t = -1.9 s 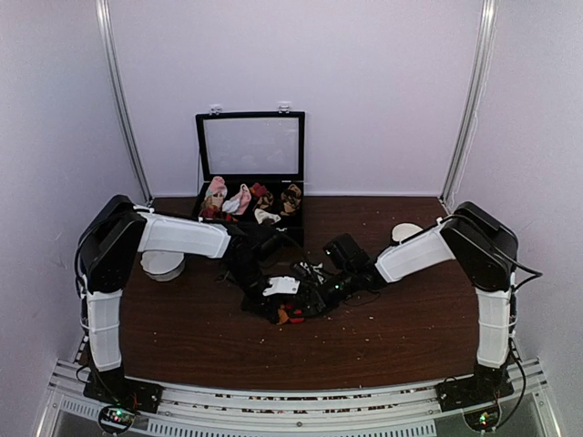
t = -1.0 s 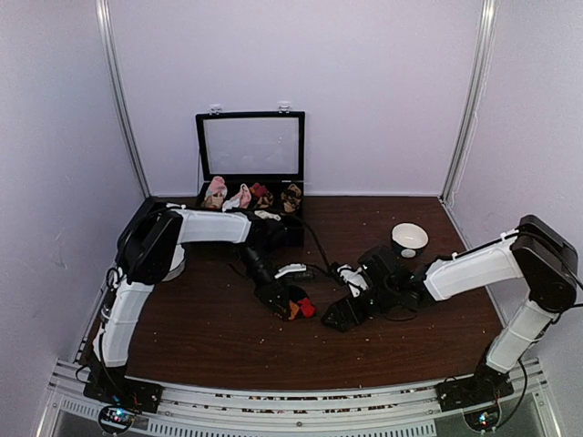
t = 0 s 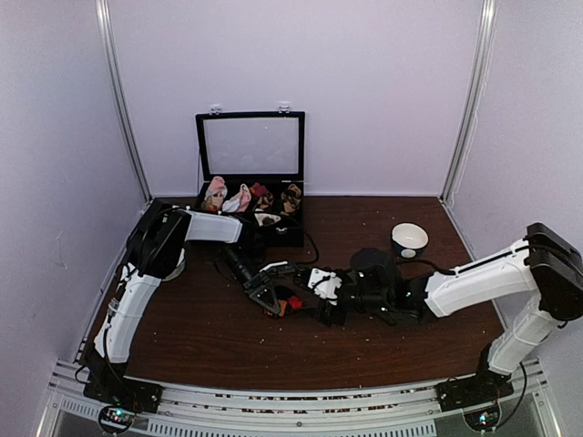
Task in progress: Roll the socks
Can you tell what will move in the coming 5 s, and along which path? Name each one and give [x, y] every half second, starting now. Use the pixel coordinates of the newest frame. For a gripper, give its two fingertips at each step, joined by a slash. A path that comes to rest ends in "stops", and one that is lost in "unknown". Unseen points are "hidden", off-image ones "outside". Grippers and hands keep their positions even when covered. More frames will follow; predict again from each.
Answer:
black, red and orange argyle socks: [285, 302] [282, 305] [277, 301] [274, 300] [275, 300] [276, 300] [276, 302] [277, 302] [280, 303] [293, 303] [302, 303]
robot's left gripper: [277, 314]/[277, 313] [277, 314]/[277, 313] [271, 310]/[273, 309] [237, 288]/[242, 304] [215, 222]/[225, 250] [253, 273]/[246, 310] [274, 285]/[266, 310] [276, 288]/[268, 310] [272, 296]/[268, 307] [285, 295]/[284, 298] [287, 303]/[286, 306]
robot's right gripper: [297, 311]/[305, 284] [284, 321]/[283, 305] [281, 315]/[280, 304] [276, 311]/[276, 308] [275, 310]/[276, 308] [275, 305]/[276, 305] [277, 303]/[277, 303] [278, 303]/[278, 303] [278, 302]/[278, 302] [290, 290]/[306, 292] [322, 294]/[347, 286]

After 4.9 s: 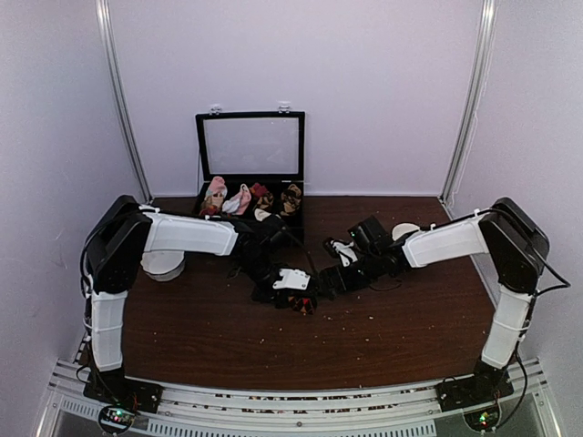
black, red and orange argyle socks: [302, 303] [303, 303] [301, 307] [294, 317] hidden hidden [276, 302] [269, 281] [259, 261] stops
robot's left gripper: [286, 303]/[285, 306] [287, 303]/[286, 306] [287, 305]/[287, 308] [280, 324]/[279, 325] [276, 329]/[276, 330] [270, 316]/[269, 325] [221, 204]/[228, 236] [236, 242]/[230, 277] [252, 243]/[244, 274] [258, 236]/[248, 267] [260, 248]/[252, 267]
robot's right gripper: [315, 292]/[339, 286] [353, 282]/[381, 271] [341, 309]/[366, 286] [307, 342]/[313, 316] [291, 334]/[292, 317] [287, 324]/[287, 321] [287, 315]/[288, 313] [261, 267]/[263, 267] [258, 260]/[260, 261] [260, 261]/[261, 262] [263, 265]/[264, 266]

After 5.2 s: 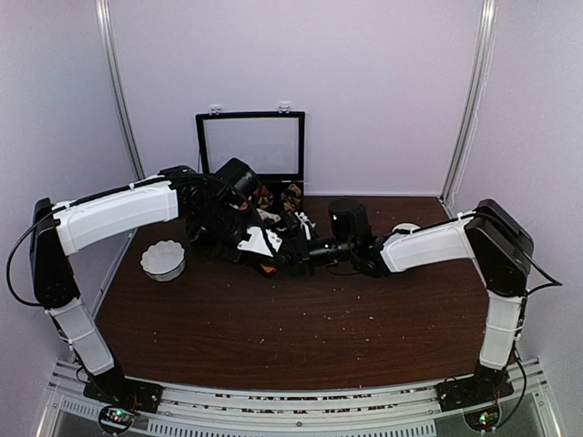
black, red and orange argyle socks: [265, 261] [275, 256] hidden hidden hidden hidden hidden [289, 219] stops
robot's left gripper: [262, 248]/[254, 265] [266, 248]/[265, 251] [259, 210]/[259, 213] [276, 193]/[275, 196] [280, 208]/[279, 211] [283, 207]/[273, 221] [284, 172]/[276, 194] [259, 171]/[266, 202] [114, 174]/[143, 185] [127, 237]/[156, 245] [128, 227]/[157, 233]
robot's right gripper: [264, 262]/[265, 263] [272, 250]/[279, 260] [326, 224]/[347, 232] [334, 258]/[357, 263] [335, 262]/[357, 267] [334, 259]/[355, 266] [334, 258]/[354, 265] [336, 262]/[356, 268] [393, 227]/[424, 229] [445, 248]/[480, 252] [435, 247]/[469, 246]

